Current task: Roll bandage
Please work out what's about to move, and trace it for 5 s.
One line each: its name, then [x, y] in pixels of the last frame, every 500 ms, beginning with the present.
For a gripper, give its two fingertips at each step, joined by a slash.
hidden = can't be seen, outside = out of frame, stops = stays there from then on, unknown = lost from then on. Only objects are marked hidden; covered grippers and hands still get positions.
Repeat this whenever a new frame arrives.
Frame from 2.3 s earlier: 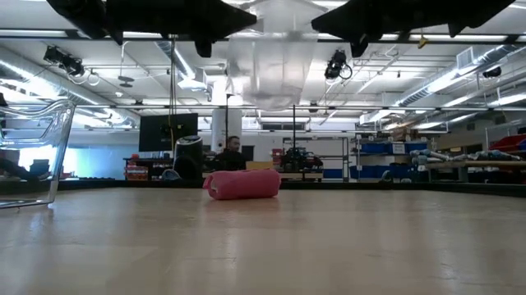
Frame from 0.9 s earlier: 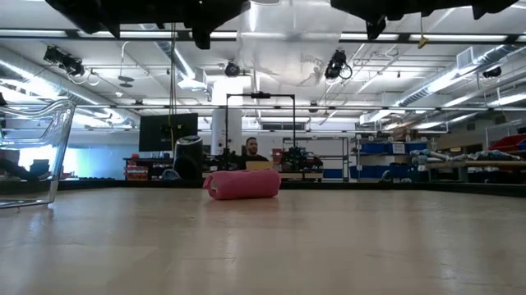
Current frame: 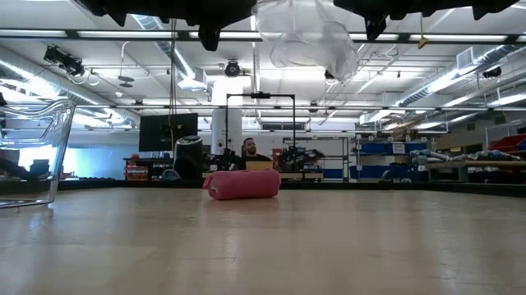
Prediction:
clear plastic zip bag: [304, 26] [300, 34] [296, 41] [293, 55] [288, 71] [296, 83] [291, 90] [279, 94] [270, 95] [271, 92] [271, 87]
robot's left gripper: [257, 11]/[256, 4] [258, 5]/outside [258, 8]/[258, 4] [254, 26]/[254, 26] [263, 43]/[263, 43] [265, 44]/[265, 44] [264, 51]/[264, 51] [264, 51]/[264, 51] [266, 47]/[266, 47] [267, 43]/[267, 43] [268, 41]/[268, 41]
robot's right gripper: [334, 0]/[334, 0] [333, 4]/[333, 4] [332, 5]/[332, 5] [324, 26]/[324, 26] [316, 41]/[316, 41] [330, 43]/[329, 49] [317, 31]/[317, 32] [302, 51]/[302, 51] [294, 60]/[294, 61] [288, 54]/[288, 55] [286, 51]/[288, 57]

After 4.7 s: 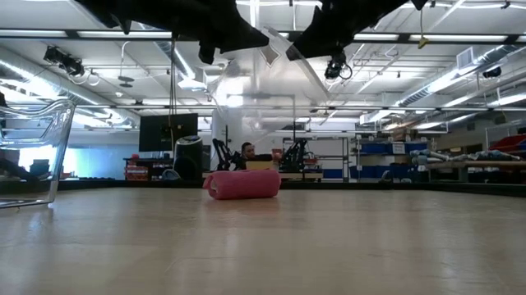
clear plastic zip bag: [268, 88] [274, 86] [276, 84] [273, 80] [270, 77] [267, 77] [264, 77] [261, 76] [259, 74] [257, 73] [256, 71]
robot's left gripper: [267, 42]/[267, 42] [268, 41]/[268, 41] [272, 39]/[272, 39] [274, 38]/[274, 38] [273, 31]/[273, 31] [274, 27]/[274, 27] [274, 27]/[274, 27] [272, 38]/[272, 38] [270, 31]/[270, 31] [270, 34]/[270, 34] [270, 28]/[270, 28]
robot's right gripper: [288, 54]/[289, 57] [288, 53]/[288, 55] [288, 50]/[287, 53] [290, 55]/[289, 54] [291, 55]/[287, 50] [276, 61]/[273, 55] [276, 68]/[277, 68] [276, 63]/[277, 65] [277, 60]/[274, 58] [277, 58]/[271, 51] [274, 55]/[269, 50]

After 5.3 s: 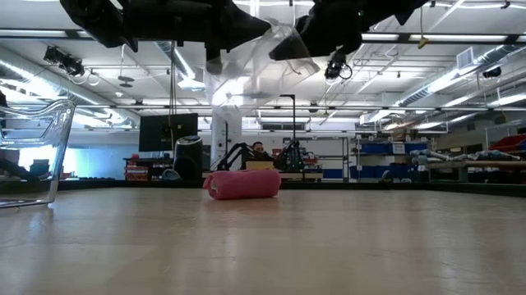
clear plastic zip bag: [256, 70] [259, 80] [268, 99] [278, 104] [293, 102] [279, 109] [263, 112] [260, 114] stops
pink rolled bandage: [242, 184] [242, 184] [242, 184] [242, 184] [242, 184] [242, 184] [242, 184] [254, 153] [268, 115] [281, 81] [291, 67]
robot's left gripper: [270, 27]/[270, 27] [270, 32]/[270, 32] [276, 59]/[276, 59] [274, 63]/[274, 63] [266, 67]/[266, 67] [256, 69]/[256, 69] [245, 73]/[245, 73] [241, 80]/[241, 80] stops
robot's right gripper: [275, 57]/[270, 56] [277, 64]/[276, 69] [280, 68]/[280, 76] [289, 77]/[288, 83] [296, 49]/[294, 57] [302, 34]/[293, 42] [273, 139]/[261, 134] [263, 192]/[254, 181] [253, 186]/[252, 183] [301, 69]/[302, 67] [310, 71]/[310, 67]

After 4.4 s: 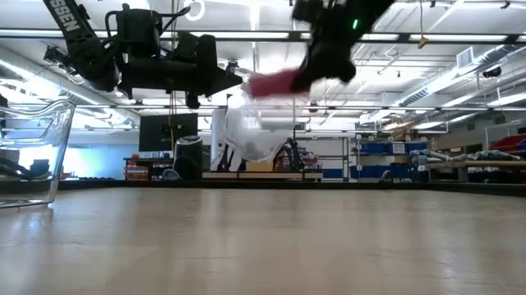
clear plastic zip bag: [260, 115] [260, 117] [256, 116] [245, 112] [238, 109] [246, 112] [268, 116] [267, 113] [269, 115] [269, 119] [268, 120]
pink rolled bandage: [279, 84] [289, 70] [293, 65] [288, 73] [287, 79] [294, 75] [297, 65] [326, 140] [344, 184] stops
robot's left gripper: [241, 80]/[241, 80] [240, 80]/[240, 80] [238, 85]/[238, 85] [240, 80]/[240, 80] [253, 68]/[253, 68] [256, 79]/[256, 79] [256, 79]/[256, 79] [254, 76]/[254, 76] [255, 76]/[255, 76] [255, 82]/[255, 82] [255, 82]/[255, 82]
robot's right gripper: [292, 92]/[292, 89] [309, 75]/[309, 71] [304, 66]/[304, 62] [305, 75]/[304, 71] [297, 83]/[297, 80] [307, 82]/[307, 79] [307, 70]/[308, 68] [342, 141]/[340, 143] [363, 188]/[362, 193] [347, 157]/[348, 169] [343, 139]/[331, 141]

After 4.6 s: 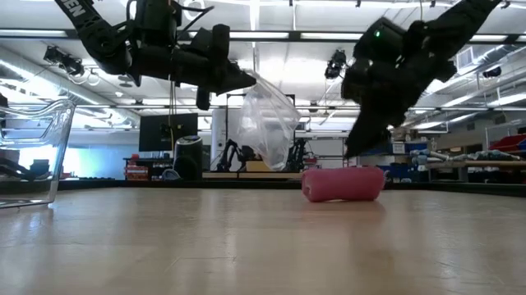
clear plastic zip bag: [269, 120] [268, 120] [267, 121] [266, 121] [275, 123] [275, 123] [275, 124] [277, 124] [272, 123] [253, 120] [266, 118]
pink rolled bandage: [344, 184] [344, 185] [344, 185] [344, 185] [334, 93] [328, 76] [329, 79] [329, 79] [328, 84] [323, 91] [351, 129]
robot's left gripper: [255, 81]/[255, 81] [254, 83]/[254, 83] [254, 84]/[254, 84] [254, 84]/[254, 84] [259, 82]/[259, 82] [263, 73]/[263, 73] [265, 78]/[265, 78] [266, 77]/[266, 77] stops
robot's right gripper: [347, 146]/[346, 159] [351, 144]/[337, 145] [345, 175]/[332, 167] [341, 202]/[327, 191] [324, 103]/[321, 101] [313, 81]/[312, 80] [317, 80]/[316, 79] [316, 81]/[315, 81] [314, 89]/[313, 89] [311, 93]/[309, 94] [317, 96]/[314, 96]

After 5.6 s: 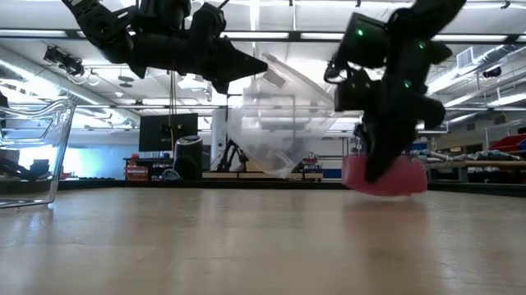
clear plastic zip bag: [281, 116] [285, 110] [289, 100] [292, 88] [294, 81] [289, 79] [261, 72] [251, 78] [268, 90] [289, 95] [298, 100]
pink rolled bandage: [385, 175] [378, 182] stops
robot's left gripper: [266, 68]/[266, 68] [266, 62]/[266, 62] [265, 56]/[265, 56] [264, 41]/[264, 41] [265, 37]/[265, 37] [266, 40]/[266, 40] [267, 44]/[267, 44] [270, 53]/[270, 53] [269, 53]/[269, 53] [268, 58]/[268, 58] [267, 61]/[267, 61]
robot's right gripper: [368, 178]/[365, 178] [356, 169]/[351, 171] [341, 109]/[337, 115] [344, 73]/[344, 84] [339, 56]/[339, 57] [313, 42]/[313, 42] [270, 47]/[270, 47] [262, 48]/[262, 48] [299, 65]/[299, 65] [338, 67]/[335, 76] [378, 88]/[370, 101]

